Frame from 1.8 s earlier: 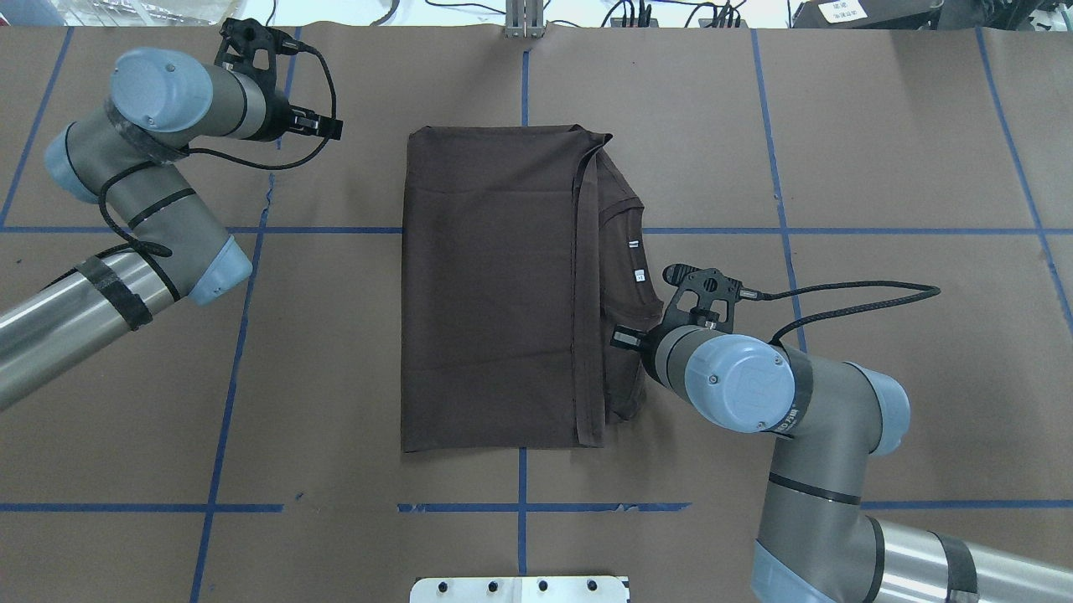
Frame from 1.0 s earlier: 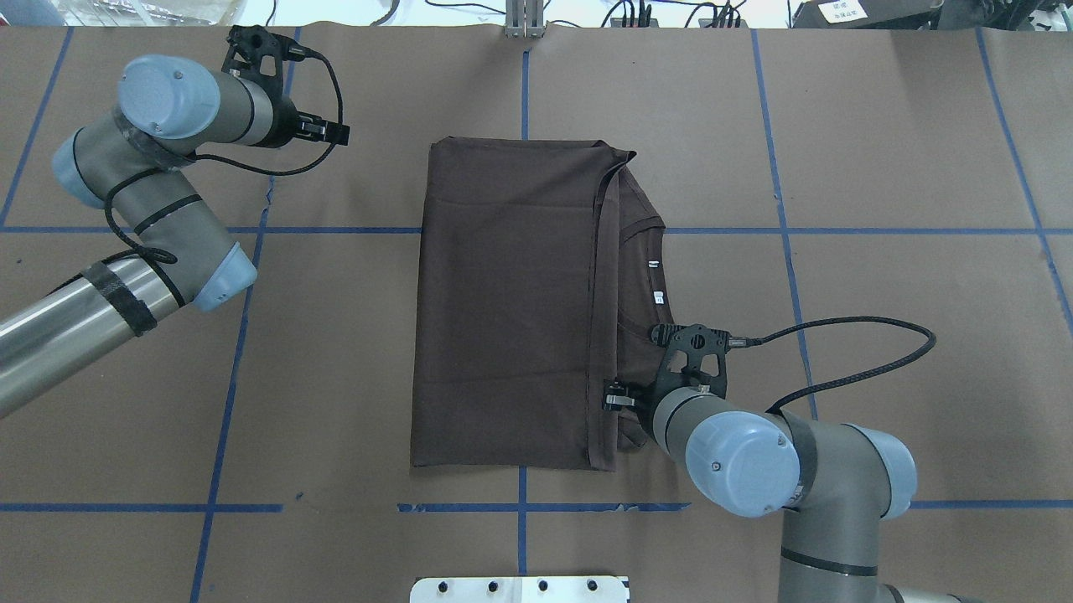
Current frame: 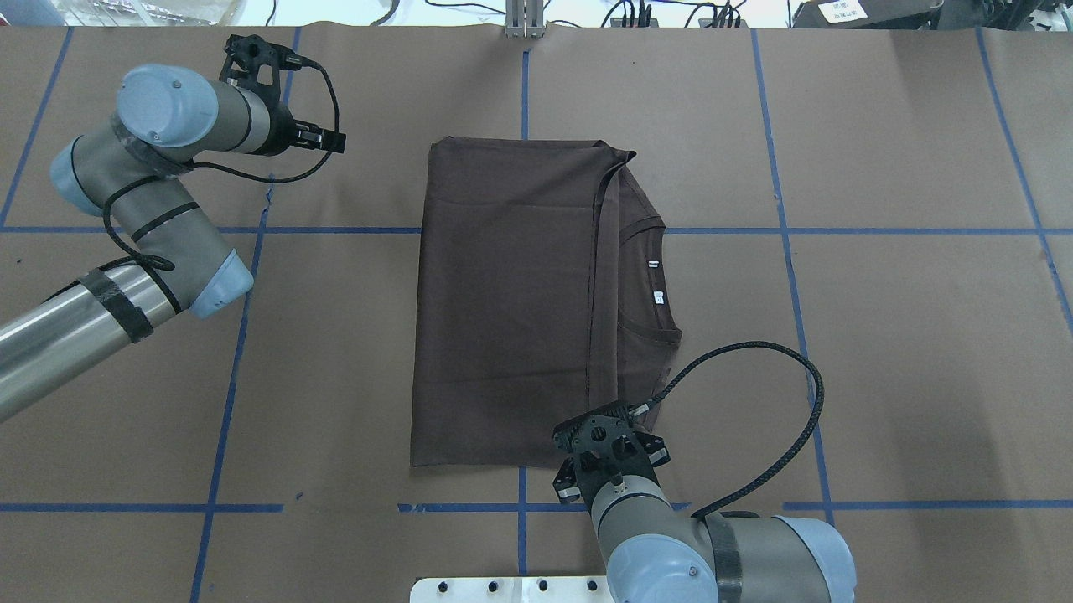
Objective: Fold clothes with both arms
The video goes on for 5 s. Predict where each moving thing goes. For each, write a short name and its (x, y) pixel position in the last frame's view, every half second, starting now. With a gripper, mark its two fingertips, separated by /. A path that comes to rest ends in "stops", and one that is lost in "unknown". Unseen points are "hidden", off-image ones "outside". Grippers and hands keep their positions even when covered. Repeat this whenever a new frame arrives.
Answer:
robot's left gripper: (285, 129)/(339, 142) (285, 129)/(339, 143) (285, 129)/(339, 143) (285, 129)/(339, 142) (286, 130)/(340, 143) (287, 131)/(341, 145) (288, 131)/(342, 145) (322, 168)/(375, 175) (360, 318)/(413, 310) (404, 440)/(442, 422) (418, 476)/(448, 458)
robot's right gripper: (585, 447)/(612, 436) (584, 454)/(605, 444) (582, 466)/(603, 456) (587, 462)/(597, 457) (602, 446)/(602, 446) (654, 450)/(654, 450) (647, 461)/(671, 458) (621, 428)/(684, 427) (644, 367)/(707, 379) (649, 355)/(711, 370) (650, 353)/(712, 368)

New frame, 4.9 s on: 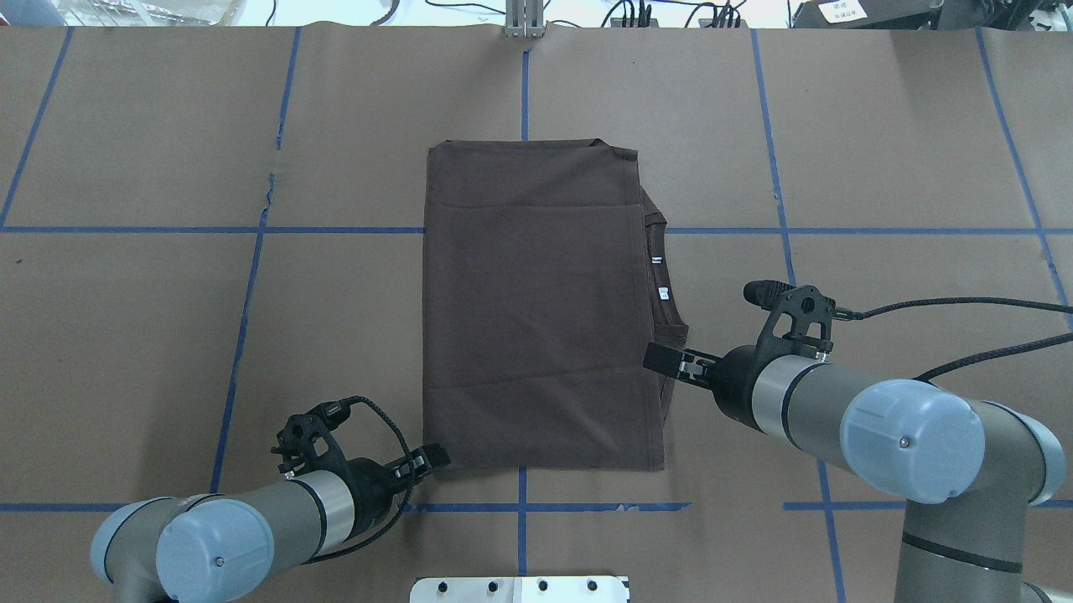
robot's left gripper: (415, 473)/(447, 455) (426, 477)/(454, 461) (430, 478)/(457, 462) (431, 478)/(457, 462) (444, 471)/(451, 467) (448, 466)/(448, 466) stops
robot's right gripper: (650, 353)/(712, 369) (651, 352)/(713, 368) (651, 352)/(713, 368) (652, 352)/(714, 368) (652, 352)/(714, 368) (653, 352)/(715, 368) (649, 355)/(704, 383) (632, 397)/(680, 422) (638, 407)/(679, 426) (635, 405)/(675, 422) (633, 406)/(669, 421)

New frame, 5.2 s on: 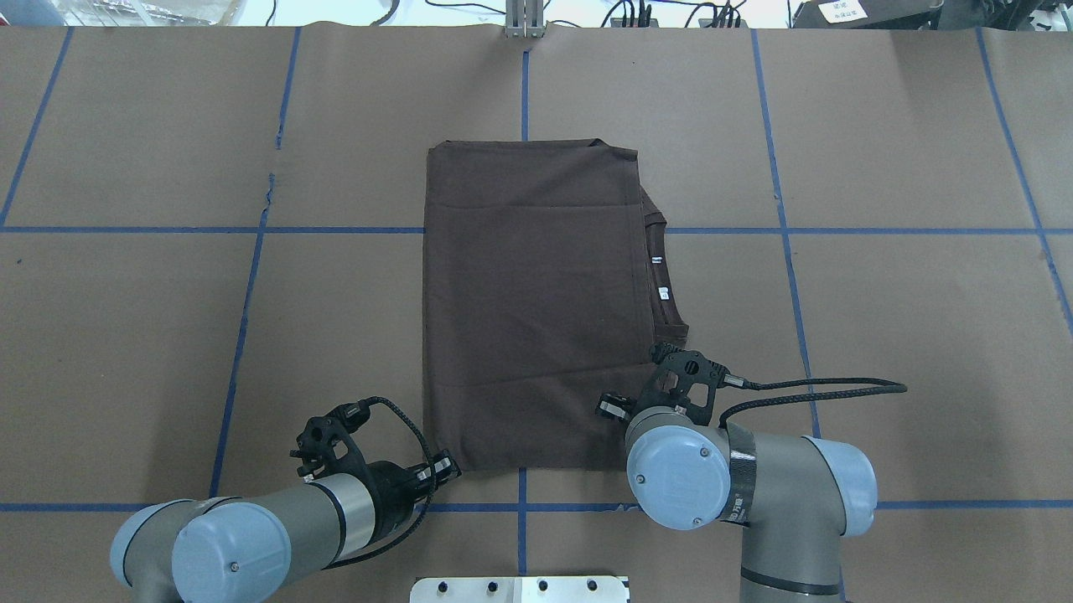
dark brown T-shirt: (543, 307) (543, 307) (543, 307) (543, 307) (543, 307) (542, 310) (537, 329) (526, 365) (528, 373) (528, 340) (517, 310)
robot's left gripper: (456, 468)/(456, 468) (456, 468)/(456, 467) (456, 469)/(457, 468) (456, 468)/(457, 468) (457, 468)/(457, 468) (458, 469)/(459, 468) (460, 478)/(460, 477) (434, 494)/(435, 493) (433, 445)/(434, 445) (438, 294)/(439, 293) (436, 200)/(437, 199)
robot's right gripper: (631, 405)/(664, 419) (634, 408)/(656, 417) (630, 405)/(662, 418) (633, 406)/(660, 417) (636, 407)/(657, 415) (643, 401)/(644, 401) (635, 390)/(637, 391) (656, 426)/(657, 426) (636, 389)/(637, 389) (613, 299)/(614, 299) (599, 252)/(600, 252)

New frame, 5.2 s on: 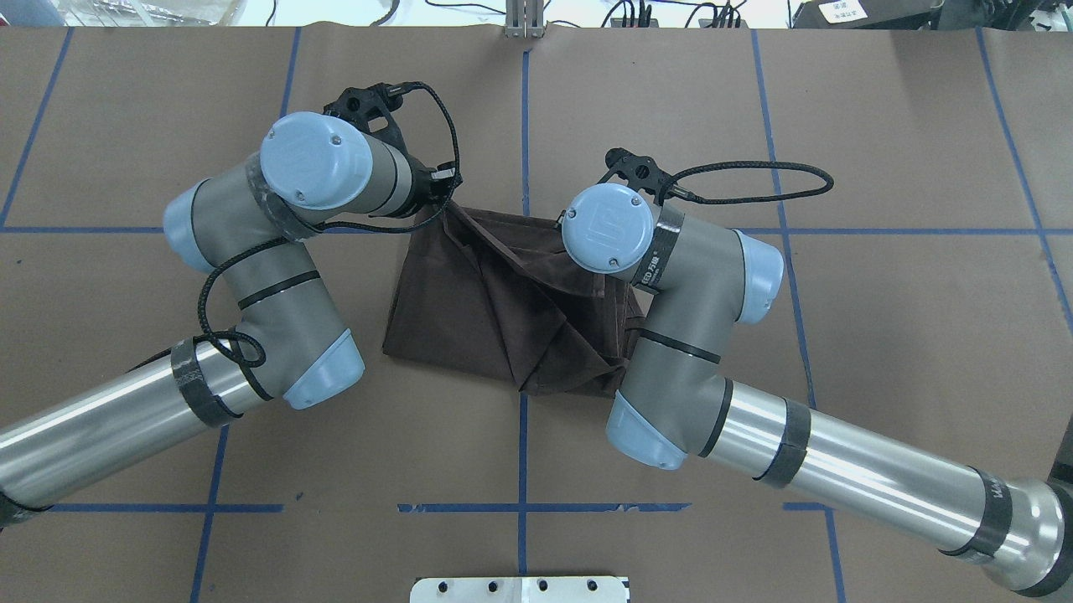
robot's left gripper: (435, 196)/(436, 196) (426, 203)/(427, 202) (404, 197)/(434, 194) (355, 184)/(412, 187) stops
robot's right gripper: (600, 248)/(601, 249) (610, 248)/(611, 248) (592, 229)/(622, 240) (545, 223)/(606, 241) (510, 295)/(576, 298) (486, 328)/(547, 326) (499, 335)/(528, 335) (505, 352)/(533, 352) (519, 350)/(525, 350) (535, 314)/(536, 314) (562, 239)/(563, 239)

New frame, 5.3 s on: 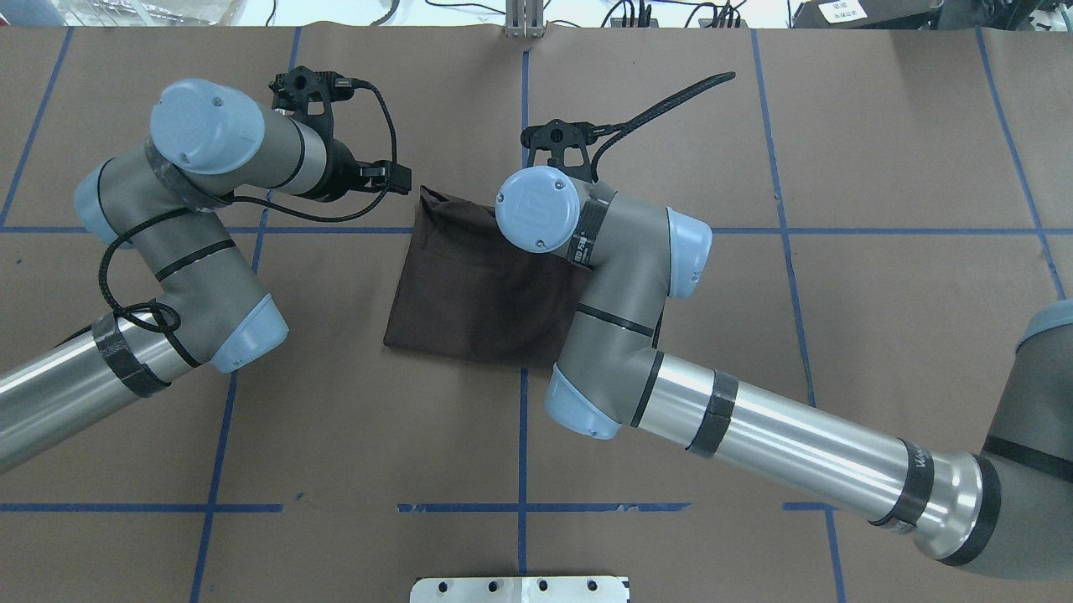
dark brown T-shirt: (516, 281) (525, 273) (528, 273) (528, 273) (528, 273) (528, 273) (528, 273) (526, 271) (500, 245) (491, 236) (491, 236)
robot's left gripper: (348, 187)/(405, 188) (346, 188)/(403, 189) (351, 194)/(408, 193) (401, 200)/(456, 191) (436, 197)/(472, 185) (451, 216)/(486, 204) (452, 199)/(473, 191) (446, 180)/(448, 180) (413, 150)/(413, 150) (367, 149)/(397, 148) (263, 157)/(320, 171)
robot's right gripper: (580, 214)/(580, 214) (605, 200)/(606, 200) (590, 185)/(619, 184) (598, 144)/(660, 146) (621, 138)/(684, 140) (629, 142)/(692, 144) (630, 144)/(693, 145) (632, 145)/(695, 146) (635, 148)/(698, 150) (652, 152)/(715, 152) (767, 145)/(832, 138)

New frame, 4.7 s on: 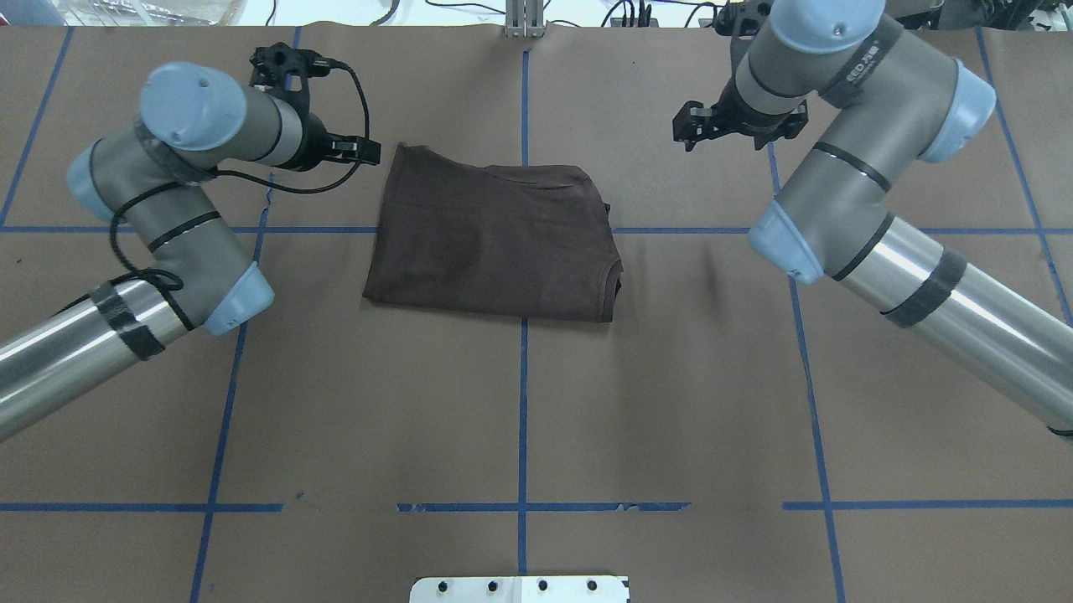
robot's left gripper: (322, 153)/(372, 158) (186, 164)/(247, 186) outside/(6, 187) outside outside outside outside outside outside outside outside
robot's right gripper: (689, 147)/(753, 145) (867, 151)/(933, 138) outside outside outside outside outside outside outside outside outside

